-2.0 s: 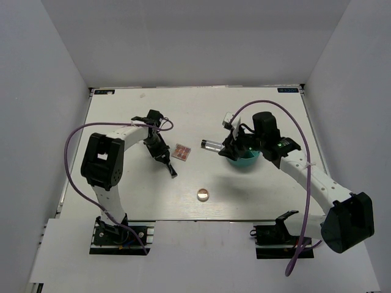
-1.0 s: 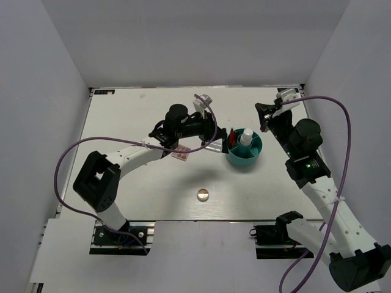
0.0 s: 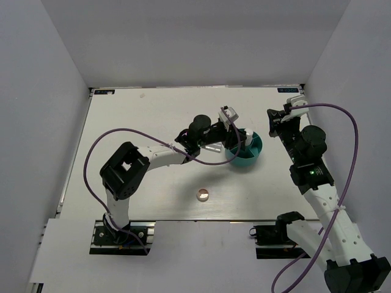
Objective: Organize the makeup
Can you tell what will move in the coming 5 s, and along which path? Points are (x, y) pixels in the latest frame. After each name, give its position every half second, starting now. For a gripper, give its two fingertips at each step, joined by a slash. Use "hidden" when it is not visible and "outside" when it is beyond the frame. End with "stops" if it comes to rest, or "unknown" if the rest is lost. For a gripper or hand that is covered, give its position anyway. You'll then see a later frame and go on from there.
black makeup tube: (243, 144) (245, 149) (246, 154) hidden hidden hidden (243, 154) (243, 154) (243, 154) hidden (243, 154)
clear bottle with black cap: (211, 146) (211, 146) (211, 146) (211, 146) (211, 146) (211, 146) (211, 146) (211, 146) (211, 146) (212, 148) (206, 140)
robot's left gripper: (245, 134)/(246, 137) (244, 137)/(247, 141) (237, 135)/(243, 142) (190, 126)/(206, 130) (154, 164)/(171, 158) (140, 178)/(156, 169) (140, 181)/(156, 172) (141, 183)/(157, 174) stops
robot's right gripper: (269, 109)/(269, 109) (270, 109)/(270, 109) (262, 112)/(262, 112) (228, 166)/(229, 148) (217, 200)/(211, 182) (204, 187)/(201, 170) (197, 154)/(200, 139) (200, 146)/(204, 131) (205, 153)/(208, 139) (208, 150)/(209, 144) (200, 144)/(201, 138)

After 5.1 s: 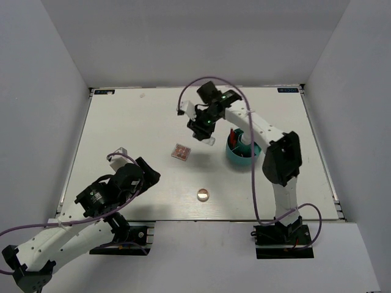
clear bottle with black cap: (205, 139) (235, 97) (250, 109) (246, 117) (247, 123) (250, 128) (254, 131) stops
robot's left gripper: (143, 184)/(159, 174) (145, 184)/(160, 174) (145, 183)/(161, 174) (146, 184)/(161, 174) (148, 183)/(163, 174) (148, 182)/(164, 174) (149, 182)/(164, 174) (149, 182)/(164, 174) (152, 181)/(167, 173) (170, 169)/(174, 169) (172, 143)/(191, 146)
robot's right gripper: (200, 139)/(201, 133) (230, 94)/(234, 89) (247, 106)/(251, 103) (244, 114)/(247, 111) (242, 125)/(245, 123) (244, 126)/(247, 124) (250, 126)/(254, 124) (250, 131)/(255, 128) (259, 121)/(264, 118) (266, 111)/(267, 110) (257, 131)/(261, 121)

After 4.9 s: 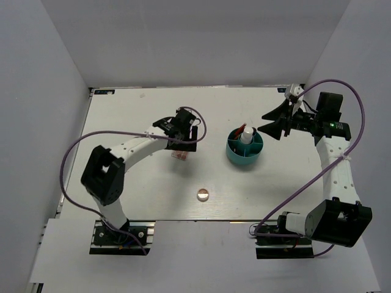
square eyeshadow palette: (181, 152) (181, 152) (181, 152) (181, 152) (181, 152) (195, 146) (200, 154) (201, 163) (202, 168) (202, 172) (203, 175)
robot's left gripper: (173, 148)/(191, 149) (170, 144)/(187, 149) (173, 148)/(190, 153) (173, 149)/(189, 154) (174, 150)/(188, 154) (186, 147)/(199, 151) (198, 150)/(204, 159) (200, 159)/(203, 168) (202, 163)/(204, 172) (201, 167)/(203, 176) (202, 169)/(204, 178)
robot's right gripper: (258, 127)/(262, 117) (256, 136)/(260, 125) (256, 135)/(260, 125) (256, 134)/(260, 123) (255, 133)/(259, 123) (242, 140)/(243, 132) (228, 151)/(227, 143) (213, 161)/(208, 149) (207, 163)/(202, 152) (209, 173)/(204, 165) (207, 171)/(204, 166)

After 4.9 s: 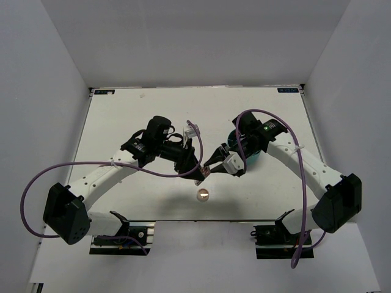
square eyeshadow palette: (203, 175) (203, 175) (203, 175) (204, 175) (208, 172) (217, 166) (228, 160) (235, 156) hidden hidden hidden
robot's left gripper: (202, 169)/(204, 178) (202, 170)/(205, 179) (203, 170)/(205, 178) (199, 158)/(205, 169) (182, 138)/(195, 151) (170, 149)/(187, 156) (169, 154)/(186, 161) stops
robot's right gripper: (208, 172)/(204, 166) (206, 170)/(204, 167) (206, 170)/(204, 168) (207, 171)/(205, 169) (213, 168)/(211, 165) (231, 158)/(230, 155) (255, 158)/(254, 155) (265, 152)/(265, 149) (264, 145)/(263, 143) (261, 147)/(260, 144) (261, 149)/(260, 146)

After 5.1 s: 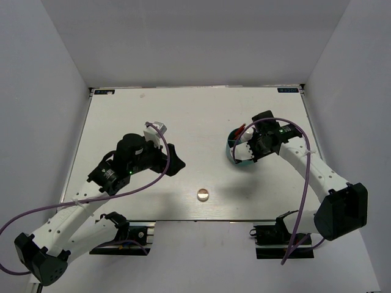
robot's left gripper: (168, 157)/(184, 164) (169, 157)/(185, 164) (169, 157)/(185, 163) (172, 158)/(188, 164) (144, 169)/(163, 164) (114, 181)/(131, 166) stops
robot's right gripper: (261, 149)/(260, 146) (261, 152)/(257, 145) (258, 148)/(255, 141) (232, 171)/(228, 161) (209, 195)/(203, 183) (204, 202)/(198, 186) (204, 202)/(198, 186) (205, 201)/(199, 187) (205, 201)/(199, 189) (204, 200)/(199, 190) (199, 179)/(199, 168)

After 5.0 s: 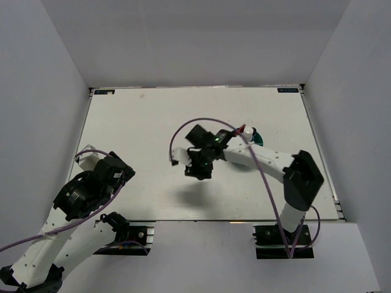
round rose-gold compact: hidden (236, 149) (247, 148) (253, 150) (251, 149) stops
robot's left gripper: (113, 183)/(130, 168) (118, 179)/(135, 165) (125, 174)/(142, 161) (126, 174)/(142, 162) (128, 174)/(145, 162) (129, 173)/(147, 161) (131, 172)/(148, 160) stops
robot's right gripper: (199, 179)/(199, 168) (226, 154)/(233, 145) (243, 148)/(252, 145) (250, 151)/(259, 149) (246, 149)/(255, 147) (246, 149)/(254, 146) stops

